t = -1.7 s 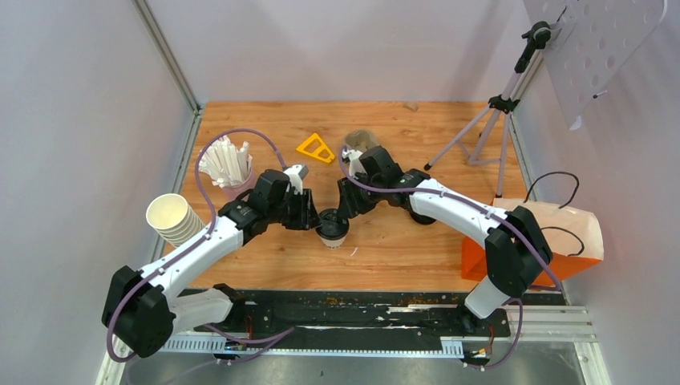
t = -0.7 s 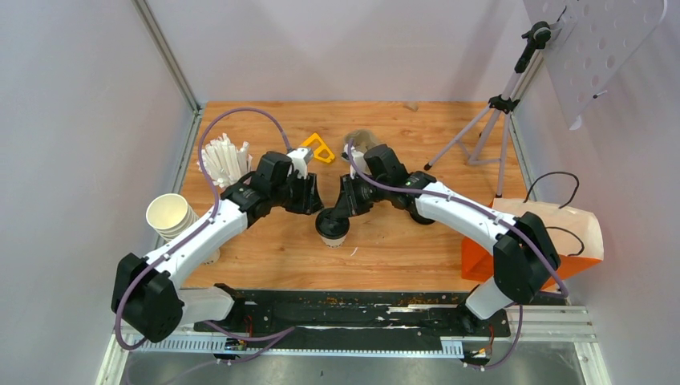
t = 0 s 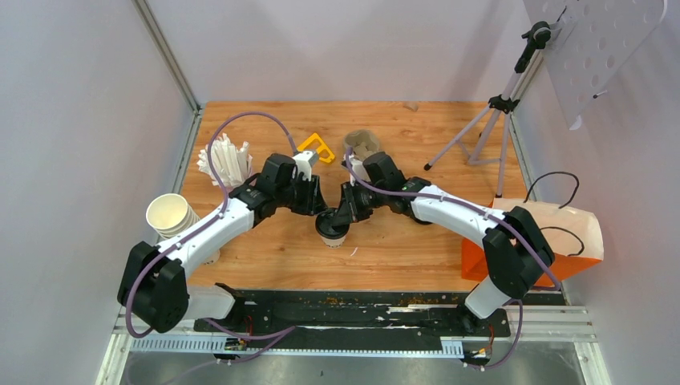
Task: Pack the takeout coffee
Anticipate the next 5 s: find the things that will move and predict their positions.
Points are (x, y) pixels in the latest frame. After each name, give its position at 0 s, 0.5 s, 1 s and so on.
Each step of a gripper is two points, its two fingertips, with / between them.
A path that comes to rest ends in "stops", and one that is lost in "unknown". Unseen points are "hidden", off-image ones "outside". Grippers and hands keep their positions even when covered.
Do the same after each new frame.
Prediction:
robot's left gripper: (319, 206)/(326, 208) (320, 206)/(326, 207) (320, 207)/(326, 208) (313, 216)/(319, 216) (307, 223)/(319, 223) (311, 233)/(324, 232) (315, 233)/(325, 231) (317, 233)/(323, 232) (318, 235)/(322, 233) (313, 227)/(325, 224) (311, 224)/(320, 222)

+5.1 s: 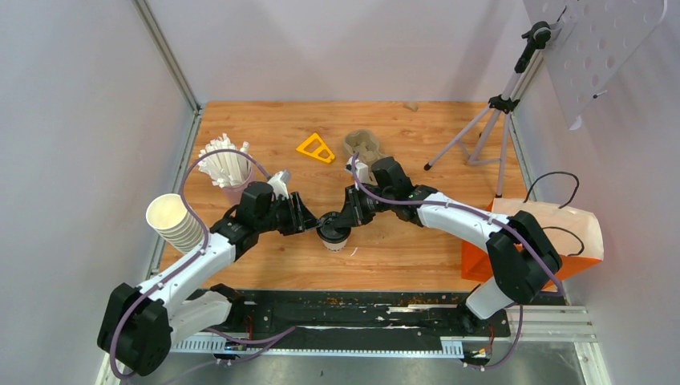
robot's left gripper: (312, 224)/(320, 222) (315, 225)/(319, 224) (314, 225)/(320, 223) (313, 220)/(324, 219) (313, 222)/(324, 222) (317, 220)/(327, 220) (319, 221)/(327, 221) (322, 222)/(328, 222) (313, 227)/(325, 224) (288, 185)/(313, 188) (236, 183)/(267, 189)
robot's right gripper: (335, 225)/(336, 224) (335, 225)/(336, 224) (335, 224)/(336, 224) (337, 223)/(342, 221) (342, 223)/(349, 220) (349, 223)/(358, 221) (349, 228)/(353, 227) (350, 228)/(353, 228) (349, 205)/(363, 201) (336, 216)/(362, 203) (320, 231)/(345, 212)

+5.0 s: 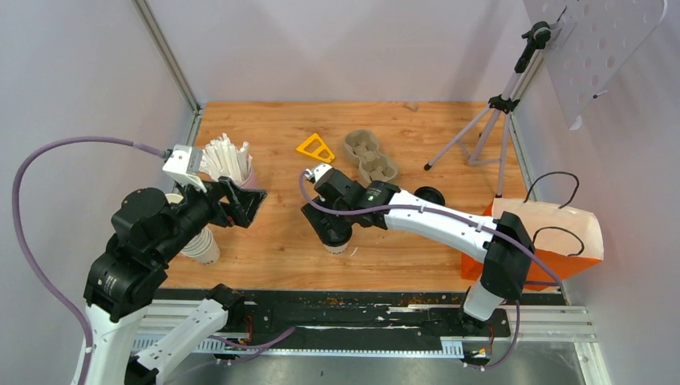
white coffee cup with black lid: (335, 234) (335, 234) (335, 234) (354, 224) (387, 207) stops
robot's left gripper: (234, 183)/(265, 189) (232, 186)/(264, 192) (233, 190)/(266, 195) (233, 190)/(265, 196) (234, 190)/(267, 196) (241, 191)/(273, 197) (248, 193)/(279, 198) (198, 184)/(228, 184) (180, 203)/(196, 202) (188, 199)/(199, 199) (195, 199)/(197, 199)
robot's right gripper: (320, 232)/(346, 213) (323, 235)/(347, 217) (324, 235)/(344, 218) (346, 222)/(367, 208) (378, 201)/(401, 193) (382, 205)/(409, 194) (401, 193)/(423, 186) (401, 194)/(422, 187) (393, 194)/(414, 187) (391, 198)/(411, 192) (390, 198)/(410, 191)

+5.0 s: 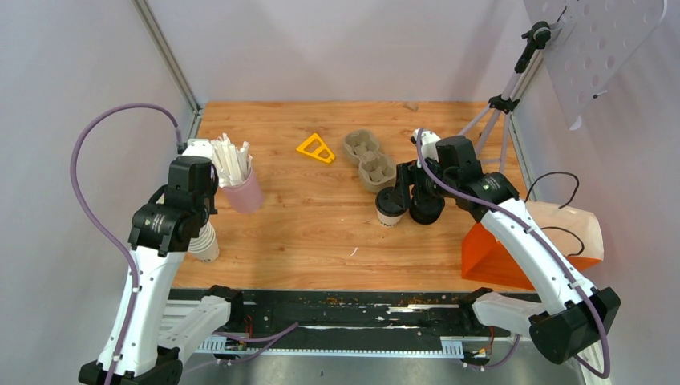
white paper cup: hidden hidden (208, 173) (267, 201) hidden hidden hidden (326, 234) stops
robot's left gripper: (195, 199)/(197, 199) (185, 188)/(185, 188) (204, 158)/(204, 158) (270, 183)/(270, 183) (308, 204)/(308, 204) (328, 226)/(328, 226) (338, 235)/(341, 238) (330, 211)/(347, 226) (304, 210)/(322, 222) (296, 216)/(313, 223) (302, 226)/(318, 233)
robot's right gripper: (390, 198)/(410, 191) (390, 199)/(409, 192) (391, 198)/(412, 191) (406, 193)/(434, 186) (424, 189)/(445, 187) (432, 191)/(445, 191) (420, 189)/(429, 189) (413, 190)/(420, 192) (411, 195)/(415, 196) stops

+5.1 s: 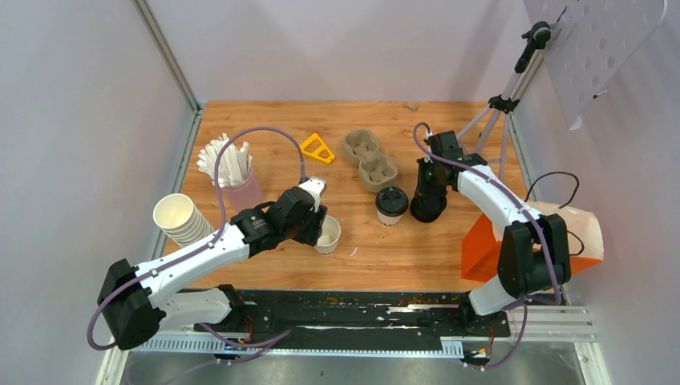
black plastic lid: (428, 201) (428, 201) (421, 189) (388, 183) (346, 201) (333, 207) (333, 206) (334, 206) (332, 206) (327, 206) (325, 214)
robot's left gripper: (306, 226)/(320, 233) (316, 231)/(329, 237) (312, 212)/(338, 225) (311, 196)/(334, 216) (323, 197)/(339, 227) (325, 195)/(341, 226) (325, 196)/(341, 224) (322, 194)/(339, 222) (322, 195)/(338, 221) (314, 192)/(332, 215) (308, 208)/(328, 227)
robot's right gripper: (416, 195)/(418, 195) (418, 194)/(419, 194) (420, 176)/(421, 176) (389, 177)/(389, 177) (344, 200)/(344, 200) (334, 203)/(334, 203) (333, 201)/(334, 201) (333, 202)/(333, 202) (333, 201)/(334, 201) (339, 201)/(357, 199) (380, 196)/(408, 189)

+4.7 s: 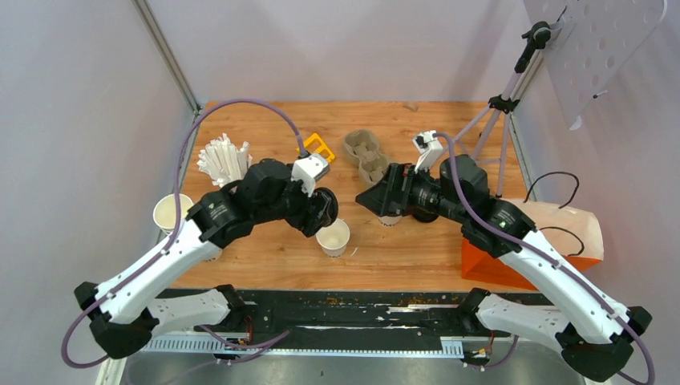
black plastic lid: (324, 206) (326, 221) (329, 230) stops
robot's left gripper: (309, 200)/(329, 219) (311, 213)/(331, 231) (317, 221)/(336, 238) (319, 223)/(338, 241) (320, 225)/(338, 243) (322, 220)/(343, 241) (298, 188)/(326, 201) (300, 218)/(314, 220) (306, 225)/(319, 227) (313, 227)/(322, 228) (318, 225)/(324, 226)
robot's right gripper: (357, 197)/(381, 192) (393, 194)/(422, 186) (399, 193)/(429, 183) (401, 193)/(431, 183) (401, 193)/(432, 183) (397, 194)/(428, 184) (380, 203)/(406, 195) (356, 211)/(371, 208) (343, 228)/(361, 224) (341, 232)/(356, 228) (342, 232)/(355, 228)

